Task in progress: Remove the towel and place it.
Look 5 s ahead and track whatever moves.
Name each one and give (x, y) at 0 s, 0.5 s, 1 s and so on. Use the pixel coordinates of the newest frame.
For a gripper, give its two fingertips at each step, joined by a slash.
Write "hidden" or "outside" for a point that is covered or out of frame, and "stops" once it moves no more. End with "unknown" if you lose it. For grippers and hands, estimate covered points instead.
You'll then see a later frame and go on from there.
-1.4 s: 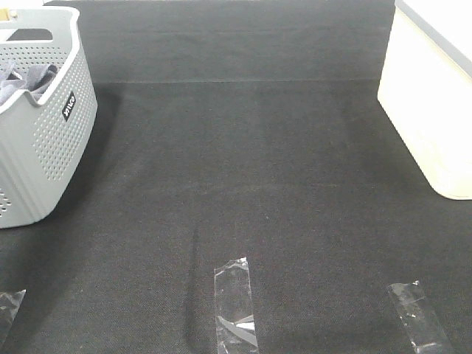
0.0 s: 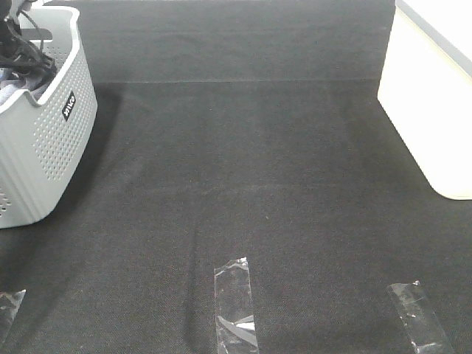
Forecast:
grey towel: (22, 86) (22, 86) (22, 86) (22, 86) (22, 86) (22, 77) (22, 68) (29, 54) (44, 45) (82, 49) (115, 60)
left gripper: (7, 86)/(34, 87) (4, 78)/(23, 77) (4, 76)/(21, 74) (6, 78)/(26, 77) (12, 79)/(21, 79) (8, 57)/(14, 57) (2, 30)/(7, 30) outside outside outside outside

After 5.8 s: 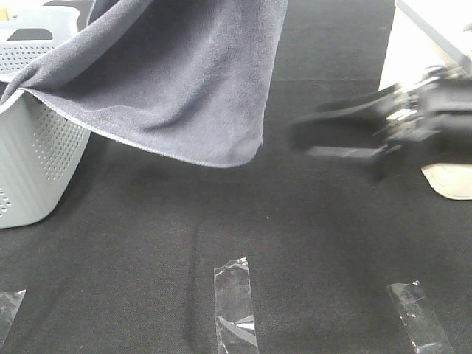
grey towel: (168, 77) (168, 78) (167, 78) (165, 77) (163, 76) (171, 70) (191, 58) (199, 64) (254, 66) (248, 86) (245, 83)
right gripper: (291, 137)/(316, 111) (247, 153)/(266, 132) (221, 159)/(234, 143) (221, 151)/(229, 139) (221, 144)/(225, 135) (237, 121)/(238, 114) (271, 81)/(271, 75) outside outside outside outside

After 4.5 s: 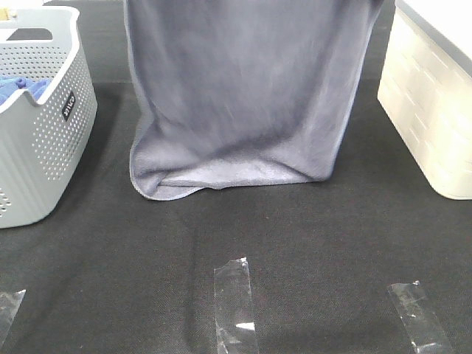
grey towel: (247, 87) (245, 83) (261, 59) (273, 38) (254, 54) (257, 82) (260, 117) (264, 163) (266, 223) (261, 248) (256, 246)

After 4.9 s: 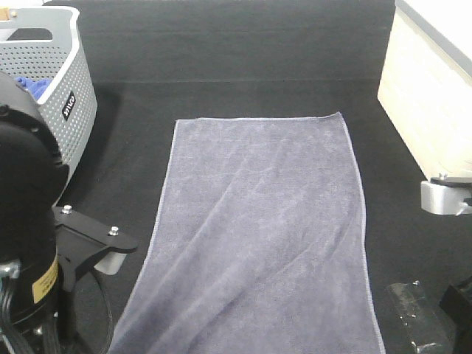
grey towel: (255, 246) (260, 246) (260, 246) (260, 246) (260, 246) (260, 246) (260, 246) (260, 246) (260, 246) (257, 245) (248, 239)
left gripper: outside outside (96, 214)/(162, 230) (88, 124)/(152, 136) (106, 99)/(162, 106) (136, 107)/(181, 109) (152, 117)/(189, 118) (162, 128)/(190, 129) (170, 133)/(187, 135) (171, 128)/(174, 129) (153, 111)/(156, 111)
right gripper: outside outside (420, 215)/(466, 212) (379, 126)/(420, 121) (349, 105)/(385, 100) (325, 120)/(356, 115) (317, 125)/(347, 120) (317, 125)/(347, 120) (317, 125)/(347, 120) (315, 120)/(345, 116) (301, 95)/(331, 91)

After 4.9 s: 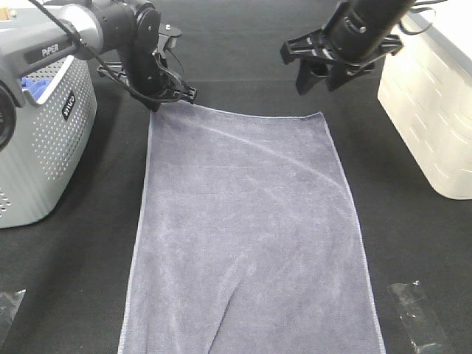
grey towel: (248, 239) (248, 239) (248, 239) (248, 239) (248, 239) (249, 231) (247, 216) (247, 214) (246, 220) (246, 225) (246, 226)
left gripper: (153, 111)/(156, 111) (153, 111)/(156, 111) (153, 111)/(157, 111) (154, 110)/(158, 110) (154, 110)/(158, 110) (155, 98)/(158, 98) (158, 67)/(162, 67) (166, 73)/(171, 73) (169, 93)/(174, 93) (171, 101)/(180, 99) (161, 77)/(176, 78)
right gripper: (301, 94)/(331, 90) (299, 106)/(329, 97) (297, 129)/(324, 119) (306, 130)/(327, 125) (311, 133)/(319, 131) (318, 95)/(322, 94) (320, 65)/(324, 65) (318, 67)/(322, 66) (310, 87)/(314, 86) (300, 103)/(310, 101) (299, 85)/(316, 81)

